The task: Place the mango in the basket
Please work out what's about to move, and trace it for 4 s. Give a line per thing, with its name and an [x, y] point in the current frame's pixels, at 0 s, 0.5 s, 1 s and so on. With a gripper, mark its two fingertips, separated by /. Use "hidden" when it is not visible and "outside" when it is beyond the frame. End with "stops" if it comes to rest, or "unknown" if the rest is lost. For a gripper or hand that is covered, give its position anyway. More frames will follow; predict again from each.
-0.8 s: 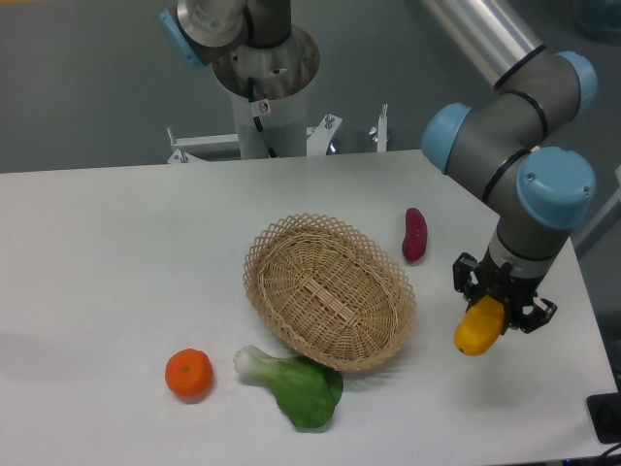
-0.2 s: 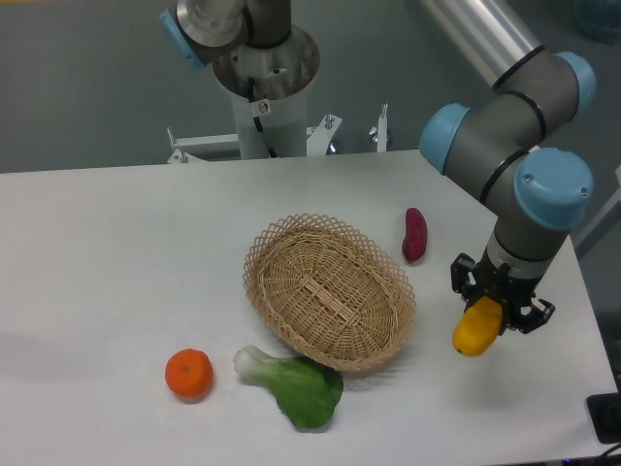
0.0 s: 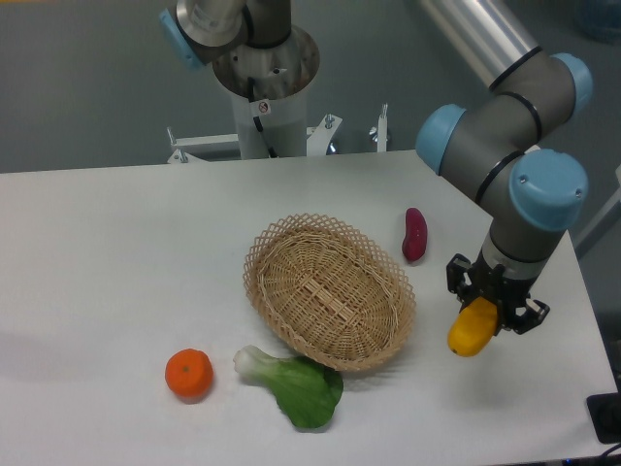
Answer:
yellow mango: [475, 323] [412, 313] [349, 301] [313, 291] [307, 288] stops
gripper: [494, 326]/[473, 313] [442, 320]/[423, 306] [359, 305]/[342, 289] [310, 296]/[294, 275] [312, 297]/[282, 259] [351, 311]/[315, 274] [440, 319]/[393, 285] [506, 320]/[457, 281] [540, 324]/[491, 285]

